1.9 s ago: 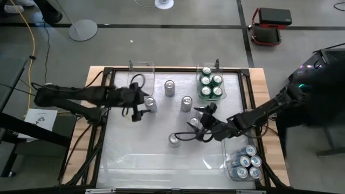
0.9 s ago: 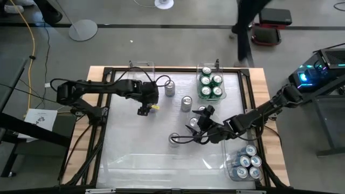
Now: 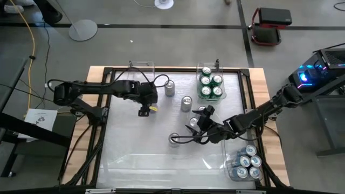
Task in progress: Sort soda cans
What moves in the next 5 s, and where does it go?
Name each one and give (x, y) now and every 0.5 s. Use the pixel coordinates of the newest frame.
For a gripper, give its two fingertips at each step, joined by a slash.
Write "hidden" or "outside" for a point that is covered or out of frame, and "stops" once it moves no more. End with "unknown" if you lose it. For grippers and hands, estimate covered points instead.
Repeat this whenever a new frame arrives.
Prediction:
silver soda can: (152, 106) (154, 90) (139, 81) (134, 85) (133, 90) (133, 91) stops
robot's left gripper: (152, 97)/(151, 107) (154, 87)/(157, 97) (129, 72)/(137, 79) (129, 82)/(136, 89) (130, 85)/(138, 91) (132, 87)/(139, 93) (132, 86)/(139, 93) (128, 88)/(135, 95) (131, 89)/(138, 97) (130, 88)/(137, 96) (135, 76)/(143, 84)
robot's right gripper: (185, 125)/(192, 112) (186, 125)/(192, 112) (186, 125)/(192, 112) (186, 125)/(192, 112) (186, 125)/(192, 112) (186, 125)/(192, 112) (186, 125)/(192, 112) (186, 125)/(192, 112) (186, 125)/(192, 112) (186, 125)/(192, 112) (180, 141)/(181, 126)

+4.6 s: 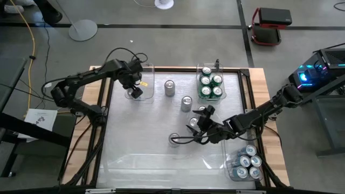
silver soda can: (174, 140) (174, 140) (174, 140) (174, 140) (174, 139) (174, 138) (167, 129) (151, 100) (149, 94) stops
robot's left gripper: (130, 87)/(137, 95) (138, 75)/(145, 84) (138, 80)/(146, 91) (137, 86)/(146, 97) (137, 87)/(145, 98) (136, 87)/(145, 98) (133, 90)/(141, 101) (125, 91)/(134, 101) (117, 86)/(127, 94) stops
robot's right gripper: (186, 125)/(192, 112) (177, 143)/(178, 128) (168, 146)/(171, 131) (168, 142)/(176, 130) (168, 141)/(175, 130) (169, 140)/(174, 131) (163, 132)/(165, 122) (150, 103)/(150, 93) (140, 87)/(139, 78) (144, 91)/(142, 84) (145, 94)/(143, 86)

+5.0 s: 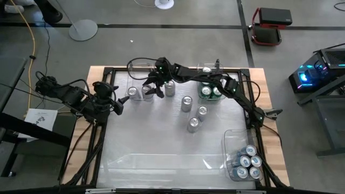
robot's left gripper: (119, 87)/(129, 96) (119, 87)/(129, 96) (119, 87)/(129, 96) (121, 88)/(130, 98) (128, 103)/(137, 114) (131, 113)/(141, 123) (135, 119)/(145, 129) (138, 112)/(148, 121) (129, 89)/(142, 97) (124, 84)/(136, 91) (123, 85)/(135, 92)
robot's right gripper: (145, 94)/(143, 86) (144, 95)/(142, 87) (143, 95)/(141, 86) (151, 83)/(150, 73) (160, 84)/(159, 74) (170, 86)/(169, 77) (180, 83)/(180, 74) (187, 92)/(188, 81) (173, 89)/(175, 78) (165, 86)/(166, 76) (167, 89)/(169, 79)

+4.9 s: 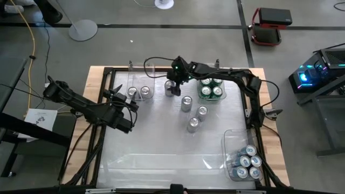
silver soda can: (170, 88) (169, 89) (161, 85) (152, 82) (149, 81) (150, 83) stops
robot's left gripper: (123, 85)/(135, 91) (123, 90)/(135, 96) (124, 93)/(135, 100) (122, 91)/(133, 98) (122, 91)/(133, 98) (122, 91)/(133, 98) (122, 91)/(133, 98) (122, 91)/(133, 98) (123, 91)/(134, 98) (130, 97)/(141, 106) (147, 111)/(157, 120)
robot's right gripper: (167, 89)/(169, 78) (167, 91)/(169, 82) (156, 81)/(158, 71) (145, 76)/(147, 67) (147, 83)/(149, 74) (148, 86)/(149, 78) (148, 87)/(149, 78) (147, 87)/(148, 76) (150, 80)/(151, 68) (182, 93)/(179, 80) (198, 105)/(196, 89)

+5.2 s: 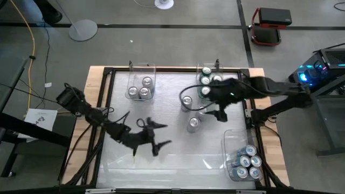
silver soda can: (187, 104) (187, 104) (187, 104) (187, 104) (187, 104) (186, 103) (185, 101) (179, 95) (152, 74) (135, 75) (136, 80)
robot's left gripper: (166, 125)/(170, 138) (188, 111)/(186, 125) (185, 98)/(181, 110) (190, 97)/(186, 108) (190, 96)/(188, 107) (189, 97)/(187, 108) (190, 98)/(189, 108) (187, 90)/(187, 100) (150, 64)/(155, 74) (133, 66)/(140, 72) (133, 73)/(140, 78)
robot's right gripper: (204, 112)/(203, 97) (200, 123)/(202, 108) (200, 118)/(205, 105) stops

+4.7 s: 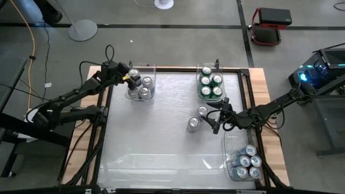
silver soda can: (135, 77) (136, 82) (137, 83) stops
silver soda can: (194, 125) (194, 125) (194, 125) (194, 125) (194, 125) (194, 125) (194, 125) (194, 125) (178, 127) (169, 127) (169, 125)
robot's left gripper: (133, 70)/(139, 76) (134, 75)/(140, 81) (135, 78)/(141, 83) (134, 79)/(141, 83) (135, 73)/(142, 78) (137, 74)/(143, 82) (141, 81)/(147, 92) (146, 87)/(152, 98) (151, 90)/(155, 101) (151, 99)/(156, 110) (154, 110)/(158, 122)
robot's right gripper: (201, 116)/(206, 104) (201, 115)/(206, 103) (201, 115)/(206, 103) (201, 115)/(206, 103) (201, 115)/(206, 103) (194, 132)/(194, 117) (192, 130)/(191, 116) (192, 130)/(191, 119) (174, 127)/(176, 118) (167, 128)/(168, 118) (163, 128)/(165, 116)

